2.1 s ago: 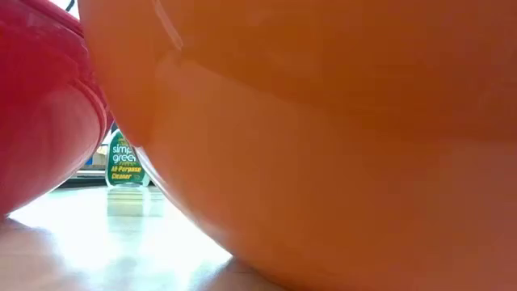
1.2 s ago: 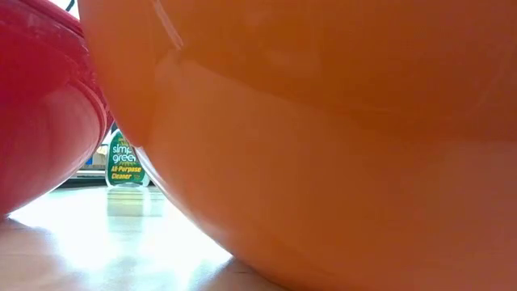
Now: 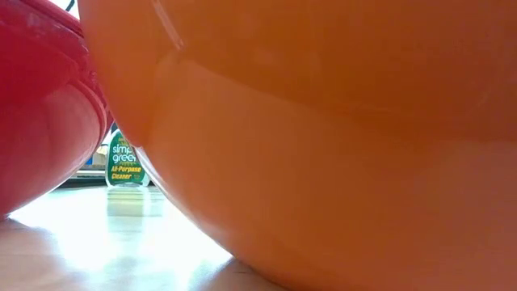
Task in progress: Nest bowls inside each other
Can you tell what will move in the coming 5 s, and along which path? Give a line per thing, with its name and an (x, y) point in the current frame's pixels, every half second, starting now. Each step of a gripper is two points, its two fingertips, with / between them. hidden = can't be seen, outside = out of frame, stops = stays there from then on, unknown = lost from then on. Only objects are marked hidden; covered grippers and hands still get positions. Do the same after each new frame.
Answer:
orange bowl: (331, 121) (331, 121) (331, 121) (331, 121) (331, 121) (331, 121) (331, 121) (331, 121) (331, 121) (331, 121) (296, 82)

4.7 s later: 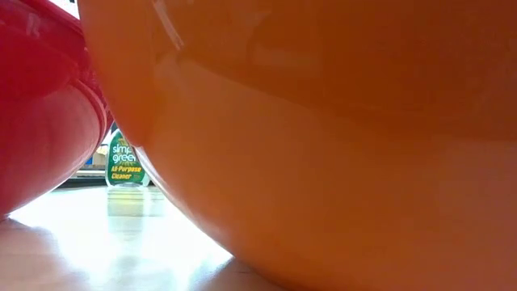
orange bowl: (331, 121) (273, 57) (137, 2) hidden hidden hidden hidden hidden hidden hidden hidden
large red bowl: (36, 105) (32, 99) (36, 99) (40, 101) (50, 103) (65, 105) stops
right gripper: outside outside (171, 2)/(178, 8) (122, 55)/(135, 63) (100, 85)/(120, 96) (126, 70)/(154, 91) (208, 30)/(229, 55) (357, 51)/(358, 47) (499, 85)/(494, 88) (515, 125)/(515, 131) (515, 146)/(515, 146)

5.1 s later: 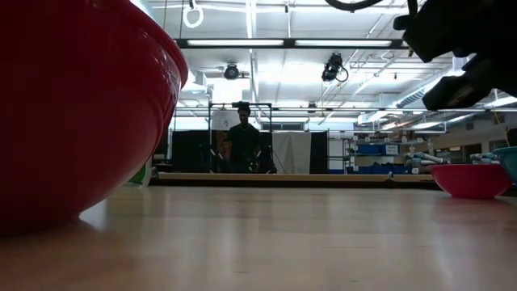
teal bowl: (514, 166) (514, 166) (514, 166) (514, 166) (514, 166) (514, 166) (514, 166) (514, 166) (515, 165) (500, 137) (410, 67)
right gripper: (515, 150)/(515, 150) outside outside outside (133, 26)/(162, 50) (237, 45)/(249, 59) (396, 83)/(381, 88) (508, 126)/(476, 133) (514, 155)/(498, 161) (494, 140)/(486, 145) (391, 62)/(383, 67)

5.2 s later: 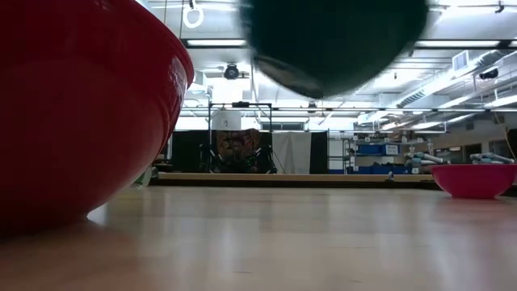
teal bowl: (333, 32) (189, 4) hidden hidden hidden hidden hidden hidden hidden hidden hidden
right gripper: (311, 28)/(305, 34) (180, 9)/(184, 16) (124, 12)/(129, 19) (117, 37)/(124, 44) (117, 66)/(125, 72) (119, 88)/(133, 96) (134, 89)/(156, 101) (168, 75)/(192, 89) (273, 79)/(274, 85) (274, 74)/(282, 81) (284, 58)/(292, 62)

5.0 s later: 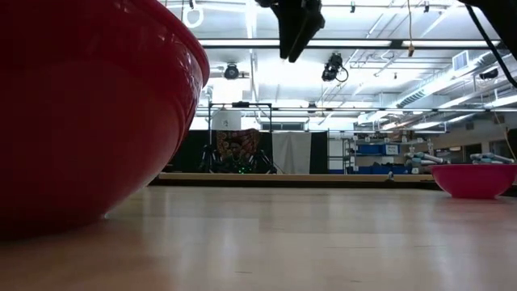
small pink bowl: (473, 180) (473, 180) (473, 180) (473, 180) (473, 180) (473, 180) (473, 180) (468, 179) (406, 135) (330, 80) (254, 25)
left gripper: outside outside outside outside (192, 31)/(194, 6) (208, 18)/(217, 15) (194, 16)/(201, 15) (183, 12)/(190, 10) (179, 10)/(186, 8) (177, 7)/(184, 5) (175, 5)/(181, 3)
right gripper: (284, 58)/(292, 62) (291, 56)/(300, 60) (313, 107)/(319, 106) (325, 80)/(334, 79) (406, 121)/(409, 120) (448, 149)/(452, 146) (441, 172)/(449, 168) (444, 174)/(449, 170) (395, 134)/(400, 132) (334, 84)/(339, 85) (272, 34)/(277, 37)

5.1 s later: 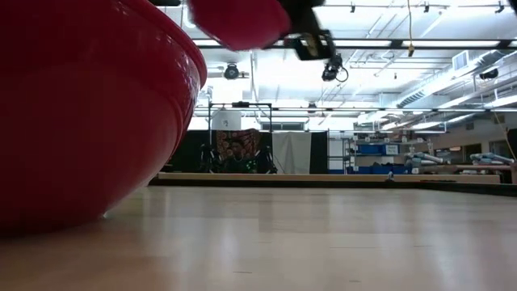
right gripper: (260, 24)/(265, 27) (204, 55)/(209, 59) (148, 85)/(154, 90) (150, 74)/(167, 91) (198, 35)/(216, 58) (267, 21)/(274, 36) (326, 50)/(330, 67) (368, 75)/(371, 91) (382, 92)/(384, 108) (383, 99)/(385, 116) (382, 98)/(385, 116)

